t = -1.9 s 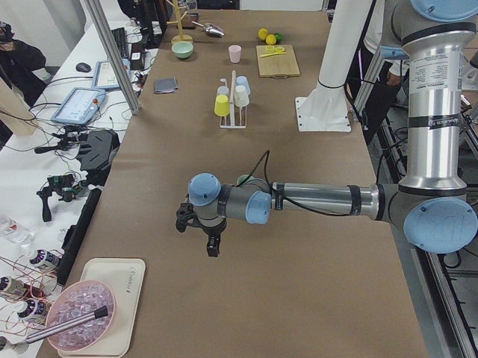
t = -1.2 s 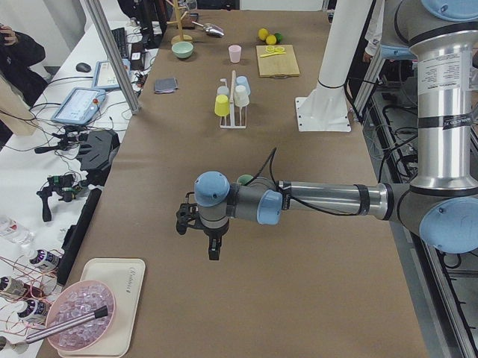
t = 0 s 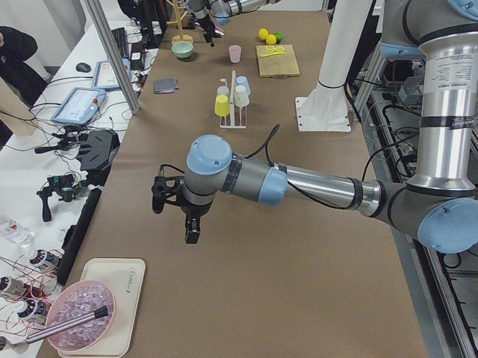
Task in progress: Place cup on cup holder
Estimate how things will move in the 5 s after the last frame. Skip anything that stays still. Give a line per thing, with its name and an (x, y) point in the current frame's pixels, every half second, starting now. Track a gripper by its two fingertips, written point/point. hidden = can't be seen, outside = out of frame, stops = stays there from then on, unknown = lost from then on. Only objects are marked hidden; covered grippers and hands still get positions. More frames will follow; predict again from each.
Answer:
pink cup: (235, 54) (235, 54) (235, 54) (235, 54) (235, 54) (235, 54) (235, 54) (235, 54) (234, 53) (230, 48) (218, 46)
robot's left gripper: (189, 239)/(190, 211) (165, 182)/(172, 159) (165, 176)/(171, 156) (170, 178)/(173, 161) (184, 177)/(189, 161) (199, 182)/(205, 167) (216, 187)/(221, 173) (226, 191)/(231, 177) (231, 194)/(237, 181) (236, 197)/(241, 183) (242, 197)/(247, 183)
robot's right gripper: (213, 45)/(215, 37) (213, 53)/(215, 45) (220, 58)/(222, 50) (221, 58)/(223, 51) (224, 58)/(225, 50) (228, 58)/(229, 51) (231, 60)/(232, 52) (234, 59)/(234, 52) (235, 59)/(236, 52) (230, 54)/(231, 49) (216, 49)/(215, 49)

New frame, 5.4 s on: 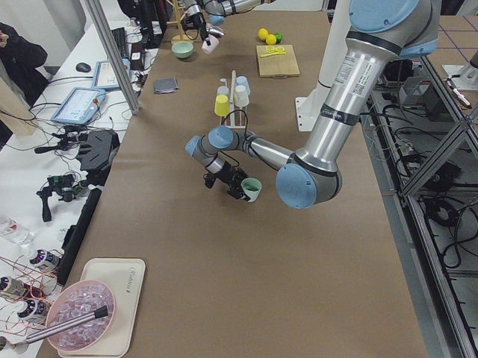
green cup: (251, 189) (238, 185) (225, 181) (211, 177) (190, 167) (169, 157) (160, 133) (155, 104) (154, 80) (179, 74) (203, 72)
pink cup: (210, 45) (206, 41) (202, 37) (199, 34) (203, 43) (207, 53) (213, 59) (220, 64) (225, 69) hidden hidden
robot's left gripper: (249, 200)/(252, 189) (250, 200)/(253, 190) (233, 194)/(234, 182) (207, 189)/(209, 177) (185, 186)/(186, 173) (159, 169)/(160, 155) (136, 136)/(140, 121) (132, 107)/(138, 92) (148, 85)/(155, 71) (173, 75)/(180, 62) (198, 78)/(204, 66)
robot's right gripper: (209, 45)/(208, 49) (206, 39)/(203, 46) (202, 29)/(198, 39) (201, 28)/(192, 36) (207, 40)/(195, 44) (213, 50)/(201, 53) (216, 53)/(204, 56) (225, 58)/(212, 62) (230, 65)/(218, 70) stops

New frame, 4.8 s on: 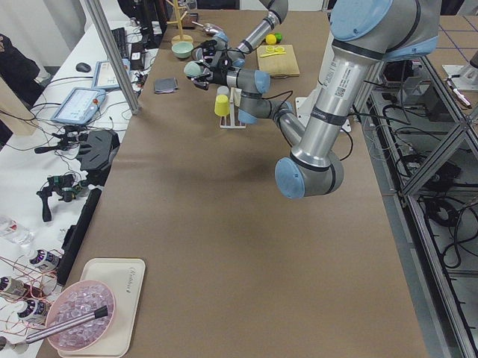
green cup: (193, 70) (216, 75) (225, 79) (231, 82) (237, 85) (240, 93) (242, 101) (244, 107) (243, 107) hidden hidden
robot's left gripper: (188, 76)/(194, 64) (211, 82)/(216, 70) (226, 86)/(230, 74) (231, 88)/(235, 76) (231, 91)/(235, 80) (231, 94)/(235, 82) (231, 96)/(235, 85) (231, 98)/(236, 83) (224, 96)/(229, 80) (193, 90)/(200, 76) (167, 123)/(175, 109)
robot's right gripper: (229, 65)/(217, 68) (228, 64)/(216, 68) (224, 58)/(208, 63) (212, 47)/(198, 57) (195, 36)/(191, 52) (188, 41)/(199, 49) (205, 56)/(215, 53) (225, 62)/(228, 58) (231, 50)/(228, 48) (230, 33)/(225, 32) (233, 20)/(232, 16)

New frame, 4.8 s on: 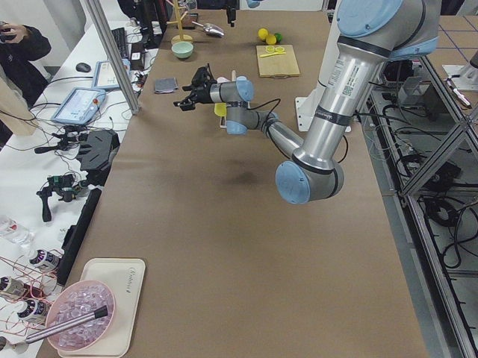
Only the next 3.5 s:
robot's left gripper: (174, 104)/(182, 90) (166, 147)/(172, 134) (175, 184)/(180, 169) (185, 214)/(191, 195) (199, 233)/(205, 212) (214, 254)/(220, 231) (219, 257)/(224, 233) (218, 255)/(223, 231)
robot's right gripper: (231, 26)/(229, 23) (234, 14)/(236, 9) (236, 12)/(239, 6) (236, 12)/(239, 6) (237, 11)/(240, 5) (238, 9)/(242, 3) stops

